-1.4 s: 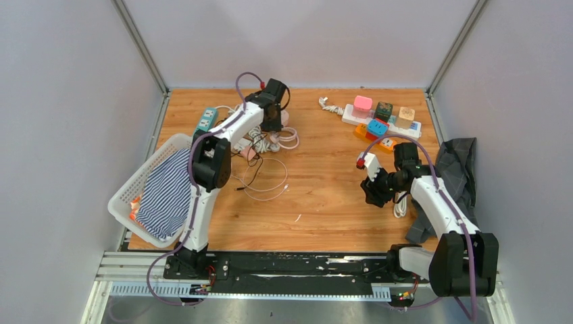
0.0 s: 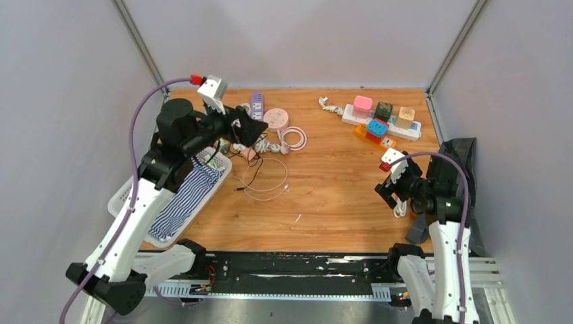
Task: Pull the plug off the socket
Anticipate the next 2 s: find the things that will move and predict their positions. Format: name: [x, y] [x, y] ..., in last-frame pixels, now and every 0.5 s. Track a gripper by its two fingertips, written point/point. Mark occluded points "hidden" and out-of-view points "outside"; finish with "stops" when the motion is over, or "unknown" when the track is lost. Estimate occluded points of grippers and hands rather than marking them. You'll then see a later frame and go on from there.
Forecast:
robot's left gripper: [244, 112]/[267, 123] [236, 149]/[258, 162] [227, 152]/[252, 164] [215, 152]/[242, 161] [211, 153]/[239, 160]
robot's right gripper: [378, 190]/[394, 169] [376, 180]/[401, 156] [386, 174]/[418, 166] [381, 174]/[410, 165] [372, 178]/[394, 165]

